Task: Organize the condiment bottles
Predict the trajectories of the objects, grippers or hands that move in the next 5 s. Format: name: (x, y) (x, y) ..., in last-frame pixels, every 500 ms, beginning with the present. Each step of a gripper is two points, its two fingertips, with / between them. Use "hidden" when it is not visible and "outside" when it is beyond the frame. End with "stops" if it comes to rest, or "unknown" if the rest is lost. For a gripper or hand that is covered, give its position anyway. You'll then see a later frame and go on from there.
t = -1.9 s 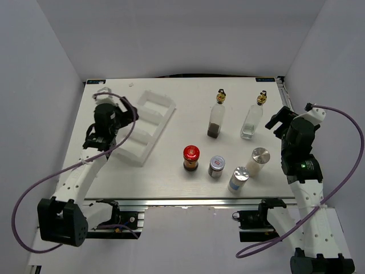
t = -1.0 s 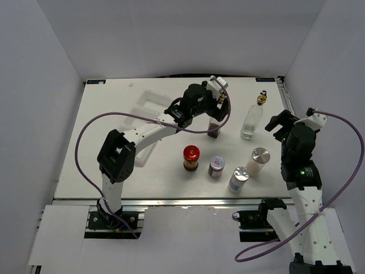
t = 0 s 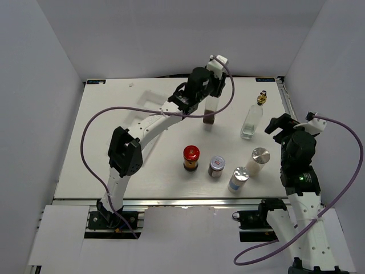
glass bottle with dark contents: (212, 103) (183, 78) (159, 75) (146, 78) (150, 82) (147, 88) (148, 93) stops
robot's left gripper: (217, 79)/(224, 83) (176, 51)/(185, 53) (154, 49)/(162, 51) (147, 54)/(154, 57) (151, 57)/(157, 61) (149, 66)/(154, 70) (148, 76)/(154, 80) (142, 71)/(152, 79) (138, 68)/(152, 78) (127, 64)/(145, 74) (97, 97)/(117, 92)
robot's right gripper: (274, 118)/(292, 128) (282, 119)/(300, 130) (285, 118)/(303, 130) (285, 118)/(303, 130) (285, 118)/(303, 130) (284, 118)/(303, 130) (267, 111)/(289, 115) (257, 102)/(277, 103) (254, 101)/(271, 102) (253, 101)/(263, 101) (254, 99)/(261, 99)

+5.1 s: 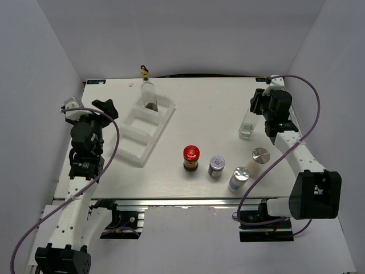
clear glass bottle with gold spout: (252, 118) (217, 104) (179, 93) (164, 90) (163, 91) (161, 92) (159, 95) stops
robot's left gripper: (92, 108)/(110, 99) (88, 131)/(101, 116) (91, 134)/(105, 119) (91, 135)/(104, 120) (91, 134)/(104, 120) (91, 134)/(105, 119) (95, 131)/(109, 118) (96, 131)/(109, 118) (99, 129)/(113, 117) (137, 133)/(152, 127) (182, 147)/(199, 154)
robot's right gripper: (251, 99)/(258, 99) (211, 81)/(218, 78) (169, 72)/(175, 69) (154, 72)/(160, 69) (152, 71)/(157, 68) (149, 72)/(154, 68) (147, 75)/(153, 72) (150, 79)/(161, 74) (154, 78)/(169, 71) (194, 96)/(212, 92) (239, 118)/(257, 122)

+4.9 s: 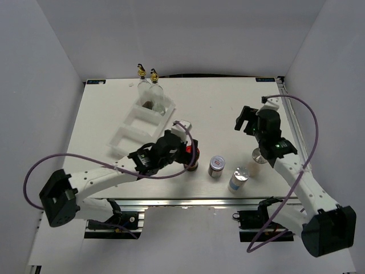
red-lidded sauce jar: (191, 158) (191, 158) (189, 151) hidden (134, 110) (135, 116) stops
small white-lidded jar: (216, 167) (216, 167) (216, 167) (216, 167) (216, 167) (216, 167) (216, 167) (216, 167) (216, 167) (204, 158) (166, 132)
robot's left gripper: (180, 146)/(198, 154) (183, 150)/(199, 160) (182, 145)/(196, 151) (140, 112)/(156, 110) (124, 109)/(139, 105) (127, 117)/(141, 113) (123, 114)/(140, 110) (115, 104)/(134, 98) (98, 117)/(116, 105) (90, 134)/(106, 119) (91, 141)/(106, 126)
robot's right gripper: (238, 119)/(256, 123) (245, 118)/(263, 122) (247, 119)/(265, 123) (249, 119)/(268, 124) (250, 119)/(269, 125) (248, 122)/(266, 126) (222, 134)/(240, 131) (208, 158)/(224, 150) (209, 163)/(224, 155) (209, 166)/(221, 160) (163, 133)/(174, 124)

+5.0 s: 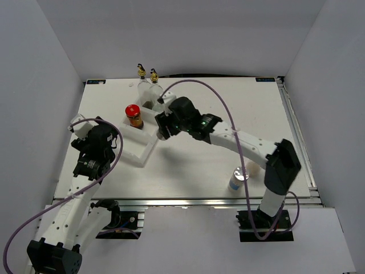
small white-lidded jar: (163, 130) (151, 122) (148, 123) stops
blue-labelled shaker with silver lid: (238, 179) (238, 179) (238, 179) (238, 179) (238, 179) (238, 179) (238, 179) (238, 179) hidden hidden (123, 130)
robot's left gripper: (91, 141)/(106, 127) (90, 141)/(105, 126) (90, 140)/(105, 125) (94, 136)/(109, 121) (124, 129)/(142, 121) (200, 145)/(216, 156) (236, 164)/(245, 183) (238, 164)/(247, 181) (211, 144)/(223, 154) (120, 117)/(134, 112) (113, 127)/(127, 121)
robot's right gripper: (160, 131)/(170, 122) (143, 123)/(154, 115) (139, 124)/(152, 114) (147, 119)/(162, 108) (222, 116)/(241, 115) (251, 122)/(270, 128) (250, 123)/(269, 129) (249, 122)/(268, 127) (250, 122)/(269, 126) stops

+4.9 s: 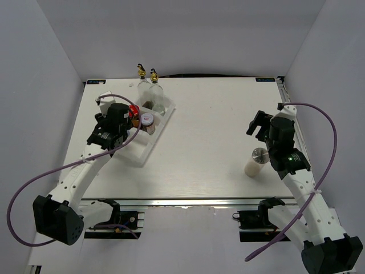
blue-labelled shaker with silver lid: (122, 128) (125, 135) (126, 139) (126, 139) (126, 139) (126, 139) (126, 139) (126, 139) (124, 139) stops
beige shaker with silver lid: (257, 162) (257, 162) (257, 162) (257, 162) (257, 162) (237, 159) (184, 148) (144, 137) (139, 139) stops
robot's left gripper: (111, 126)/(125, 120) (115, 131)/(128, 125) (114, 135)/(130, 128) (109, 127)/(127, 117) (97, 125)/(115, 113) (94, 127)/(112, 115) (97, 131)/(114, 119) (97, 137)/(112, 123) (94, 138)/(110, 124) (92, 133)/(108, 119) (89, 129)/(105, 115)
robot's right gripper: (251, 123)/(270, 128) (250, 126)/(269, 131) (251, 135)/(270, 140) (252, 143)/(272, 149) (250, 149)/(269, 154) (248, 153)/(264, 157) (185, 149)/(197, 140) (138, 137)/(148, 125) (129, 137)/(138, 126) (130, 135)/(141, 120) (213, 111)/(231, 108)

